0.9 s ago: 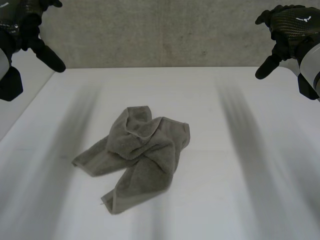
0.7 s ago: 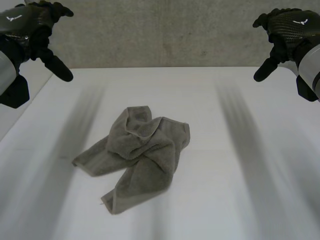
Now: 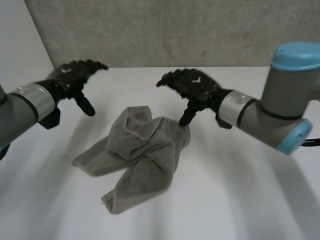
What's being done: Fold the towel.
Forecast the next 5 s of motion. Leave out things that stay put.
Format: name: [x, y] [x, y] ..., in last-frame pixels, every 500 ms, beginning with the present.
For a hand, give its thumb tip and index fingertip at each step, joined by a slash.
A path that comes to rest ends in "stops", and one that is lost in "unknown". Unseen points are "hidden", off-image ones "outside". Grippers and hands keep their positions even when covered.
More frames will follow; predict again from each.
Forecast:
gray towel: [138, 154] [138, 153] [154, 136] [164, 137] [164, 140] [164, 140] [164, 140] [157, 98] [151, 111] [155, 75] [170, 124]
left robot hand: [92, 113]/[106, 68] [114, 130]/[128, 109] [122, 134]/[134, 113] [123, 153]/[141, 114] [122, 148]/[145, 117] [120, 139]/[144, 122] [105, 138]/[126, 119] [79, 68]/[89, 55] [87, 73]/[93, 64] [81, 67]/[86, 60] [90, 149]/[95, 126]
right robot hand: [182, 124]/[158, 85] [174, 132]/[159, 116] [195, 141]/[179, 124] [229, 166]/[206, 141] [240, 175]/[216, 145] [242, 172]/[218, 137] [227, 162]/[208, 133] [258, 77]/[246, 59] [250, 79]/[238, 64] [247, 76]/[234, 61] [256, 145]/[238, 129]

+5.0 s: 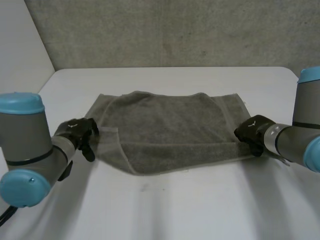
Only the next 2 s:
left robot hand: [91, 159]/[97, 134] [114, 141]/[139, 114] [106, 154]/[127, 140] [107, 160]/[128, 146] [106, 155]/[125, 144]
right robot hand: [257, 154]/[238, 137] [254, 164]/[235, 145] [254, 166]/[234, 147] [253, 169]/[233, 151] [252, 170]/[232, 152]

